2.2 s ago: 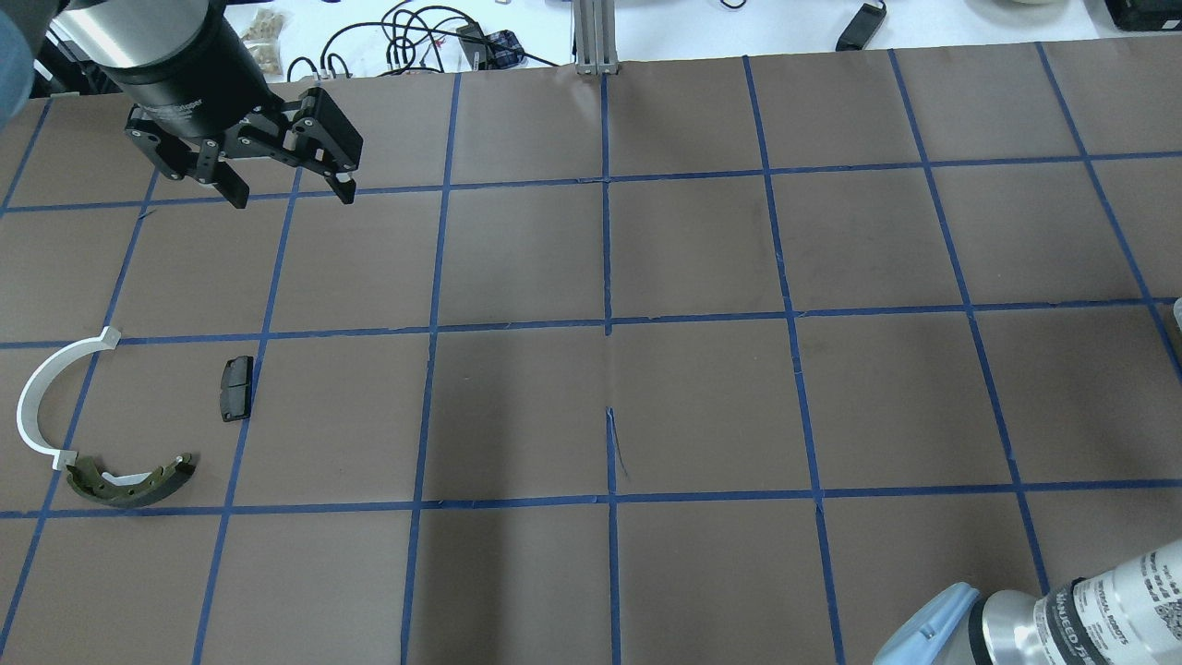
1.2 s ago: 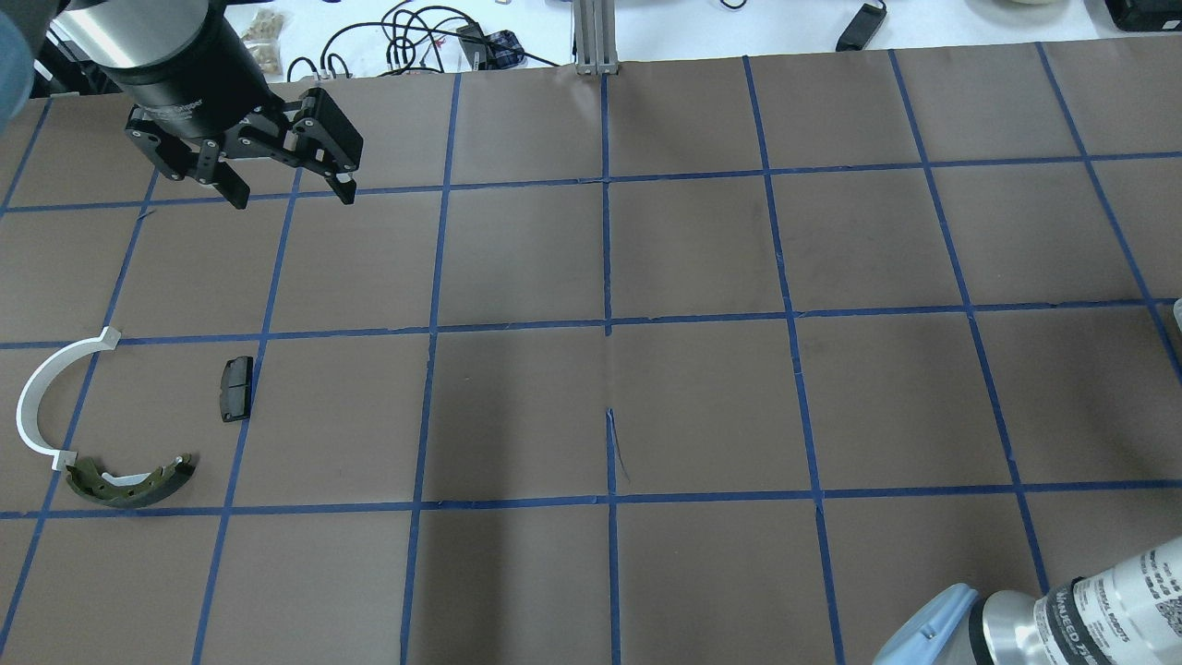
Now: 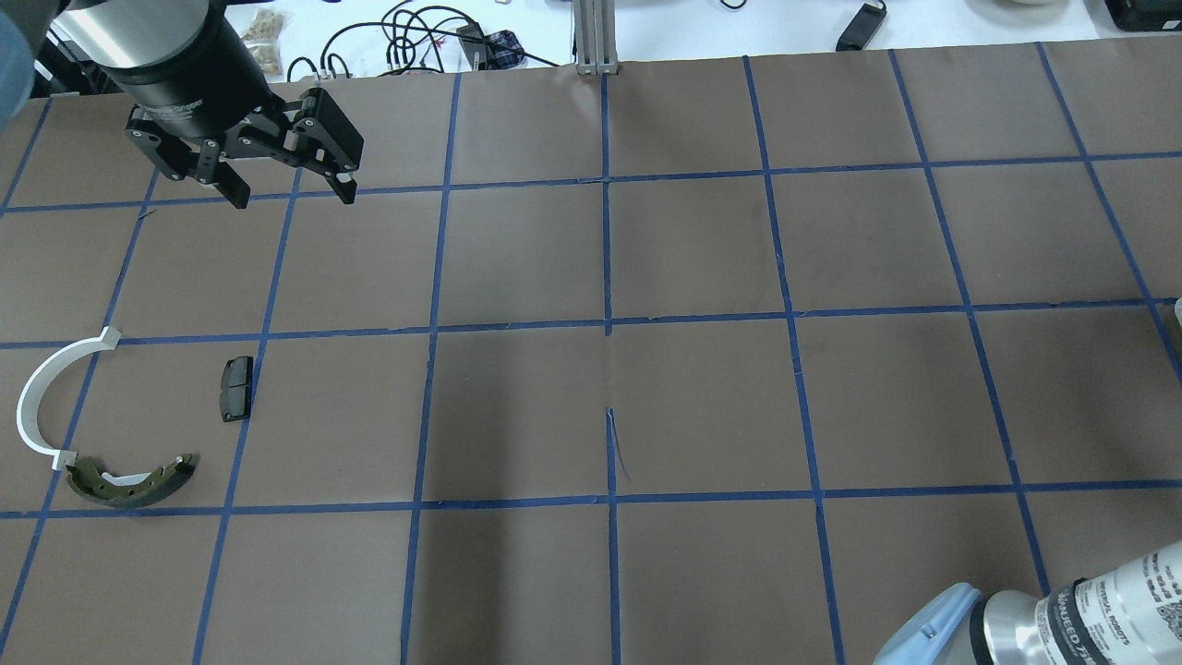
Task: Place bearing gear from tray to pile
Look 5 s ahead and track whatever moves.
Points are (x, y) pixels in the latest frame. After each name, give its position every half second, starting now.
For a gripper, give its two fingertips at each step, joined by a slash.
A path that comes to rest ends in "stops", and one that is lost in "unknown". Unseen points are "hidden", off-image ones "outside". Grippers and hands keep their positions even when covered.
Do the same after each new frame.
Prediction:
small black bearing gear: hidden hidden (885, 284) (741, 294) (633, 299) stops
robot's left gripper: (252, 200)/(349, 195) (251, 200)/(348, 195) (251, 200)/(348, 195) (251, 200)/(348, 195) (251, 200)/(348, 195) (256, 203)/(352, 196) (362, 206)/(448, 191) (499, 233)/(573, 217) (553, 262)/(619, 249) (585, 292)/(646, 283) (594, 293)/(649, 286)
robot's right gripper: outside outside (918, 277)/(935, 274) (713, 280)/(729, 281) (622, 297)/(639, 302) (656, 269)/(715, 277) (894, 252)/(962, 247) (1130, 285)/outside outside outside outside

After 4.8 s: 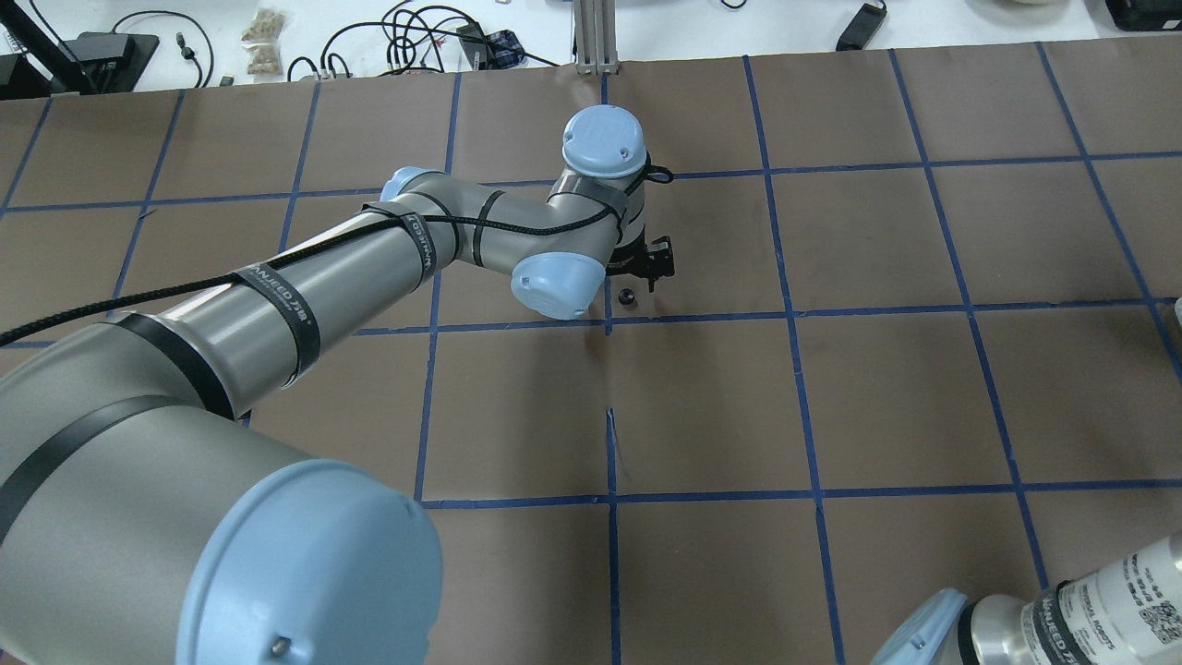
small black bearing gear: (626, 296) (626, 296) (611, 283) (507, 264) (378, 269) (264, 315) (187, 363) (185, 382) stops
small black bearing gear: hidden hidden hidden hidden (997, 263) (809, 269) (655, 292) (583, 313) (573, 316) stops
robot's left gripper: (592, 293)/(650, 285) (601, 293)/(643, 288) (609, 286)/(625, 284) (499, 246)/(516, 246) (375, 265)/(392, 267) (247, 314)/(263, 316) (183, 361)/(197, 362) (176, 361)/(204, 364) (212, 304)/(269, 310) (361, 279)/(424, 276) (499, 280)/(562, 270)
robot's right gripper: outside outside outside outside (990, 257)/(1010, 256) (799, 267)/(818, 271) (639, 287)/(654, 295) (573, 303)/(592, 316) (645, 257)/(711, 276) (777, 222)/(870, 232) (808, 230)/(911, 236)

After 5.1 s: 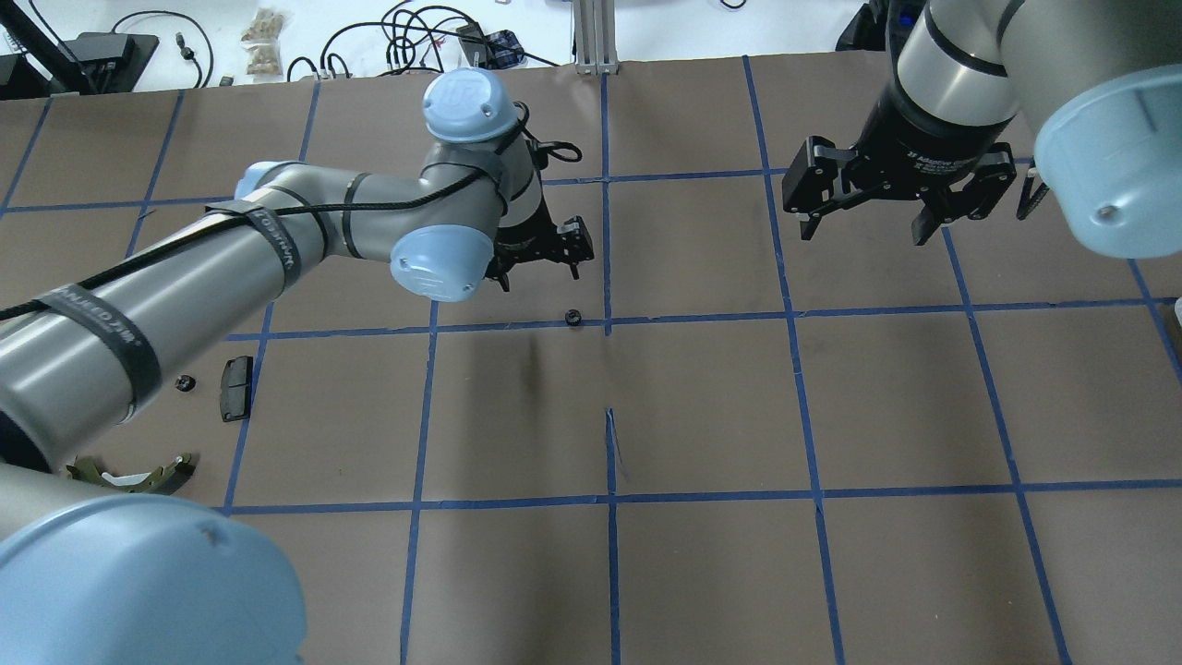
small black bearing gear: (573, 316) (573, 316) (573, 316) (567, 310) (455, 285) (298, 291) (169, 325) (162, 365) (160, 369) stops
robot's left gripper: (510, 285)/(573, 273) (543, 309)/(604, 296) (553, 316)/(598, 308) (565, 313)/(581, 310) (468, 281)/(484, 279) (260, 287)/(275, 287) (164, 326)/(178, 326) (160, 367)/(174, 367) (156, 368)/(170, 368) (150, 369)/(178, 369) (164, 322)/(224, 320)
robot's right gripper: (808, 232)/(911, 237) (805, 236)/(908, 240) (805, 232)/(908, 236) (809, 234)/(913, 236) (815, 232)/(920, 233) (823, 229)/(927, 229) (820, 231)/(925, 230) (827, 229)/(932, 228) (830, 224)/(936, 221) (827, 224)/(933, 221) (814, 223)/(919, 222)

